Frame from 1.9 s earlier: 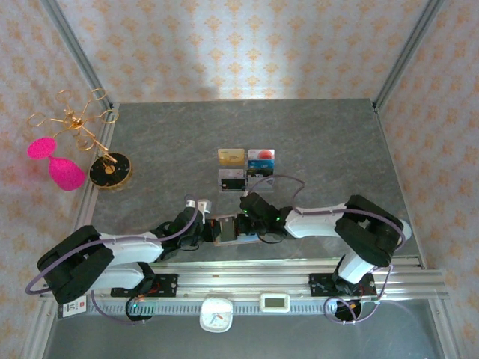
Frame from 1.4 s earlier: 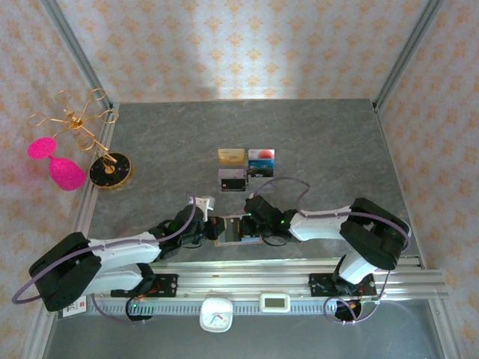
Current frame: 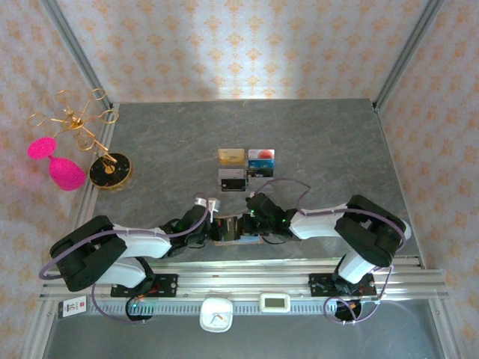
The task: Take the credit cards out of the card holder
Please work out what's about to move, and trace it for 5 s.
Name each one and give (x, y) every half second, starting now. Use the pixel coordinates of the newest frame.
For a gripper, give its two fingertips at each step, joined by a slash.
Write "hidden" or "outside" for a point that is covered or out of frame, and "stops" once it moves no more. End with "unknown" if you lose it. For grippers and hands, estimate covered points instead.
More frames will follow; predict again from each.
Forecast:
black credit card: (231, 229) (249, 225) (230, 187) (225, 159) (225, 174) (232, 181) stops
robot's left gripper: (228, 224)/(228, 224) (221, 219)/(226, 220) (196, 193)/(217, 193) (179, 188)/(201, 186) (172, 183)/(197, 181) (168, 182)/(194, 179) (169, 182)/(195, 179) (170, 182)/(196, 179) (172, 185)/(196, 182) (175, 195)/(195, 190) (179, 206)/(196, 200)
robot's right gripper: (238, 227)/(238, 227) (253, 222)/(253, 222) (235, 185)/(235, 185) (230, 158)/(230, 158) (227, 170)/(227, 170) (233, 176)/(233, 176) (234, 175)/(234, 175) (232, 177)/(232, 177) (226, 182)/(227, 175) (214, 196)/(219, 190) (219, 231)/(226, 225)

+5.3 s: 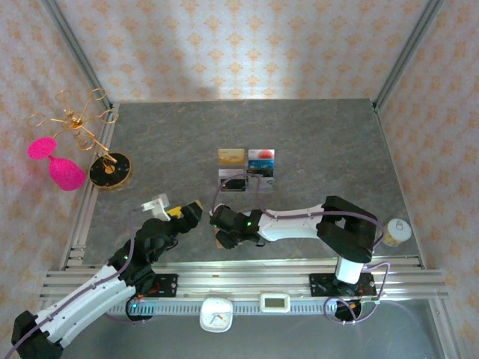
robot's left gripper: (180, 208)/(198, 202) (188, 213)/(203, 210) (212, 222)/(212, 222) (229, 225)/(231, 225) (250, 231)/(253, 232) (226, 219)/(227, 219) (220, 227)/(220, 227) (219, 228)/(219, 228) (221, 226)/(221, 226) stops
robot's right gripper: (223, 237)/(230, 230) (225, 232)/(225, 232) (225, 230)/(225, 230) (227, 220)/(234, 217) (247, 217)/(254, 215) (239, 221)/(243, 220) (234, 226)/(236, 226) (235, 229)/(238, 229) (236, 227)/(236, 227) (241, 227)/(241, 227) (240, 227)/(241, 227)

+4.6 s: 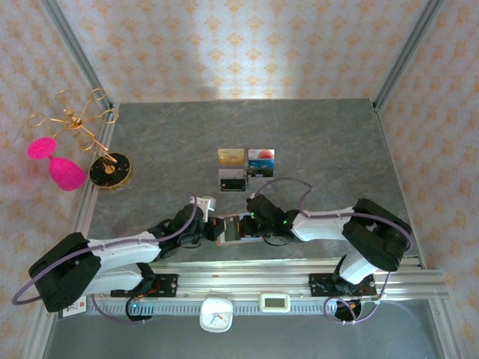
black credit card: (232, 228) (233, 227) (239, 226) (240, 201) (228, 165) (227, 164) (231, 178) (233, 182) stops
robot's left gripper: (225, 222)/(225, 222) (225, 225)/(225, 225) (226, 224)/(226, 224) (218, 215)/(229, 216) (191, 193)/(213, 193) (175, 187)/(200, 186) (171, 183)/(198, 181) (171, 182)/(198, 179) (172, 182)/(199, 180) (173, 183)/(200, 182) (174, 191)/(197, 187)
robot's right gripper: (241, 227)/(241, 227) (239, 228)/(241, 228) (242, 227)/(242, 227) (245, 206)/(245, 206) (232, 164)/(232, 164) (230, 160)/(230, 160) (235, 176)/(235, 176) (236, 176)/(236, 176) (235, 176)/(235, 176) (232, 180)/(232, 173) (213, 172)/(217, 165)

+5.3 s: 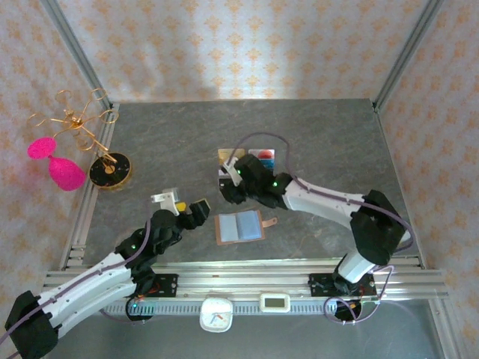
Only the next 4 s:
robot's left gripper: (185, 203)/(205, 200) (169, 199)/(192, 192) (117, 172)/(141, 157) (131, 168)/(158, 162) (133, 175)/(159, 169) (132, 169)/(158, 162) stops
robot's right gripper: (225, 190)/(231, 185) (259, 187)/(284, 186) (285, 167)/(312, 176) (296, 160)/(322, 170) (307, 152)/(333, 164) (339, 156)/(365, 171) (331, 165)/(356, 175) (330, 162)/(355, 171) (330, 162)/(355, 171)

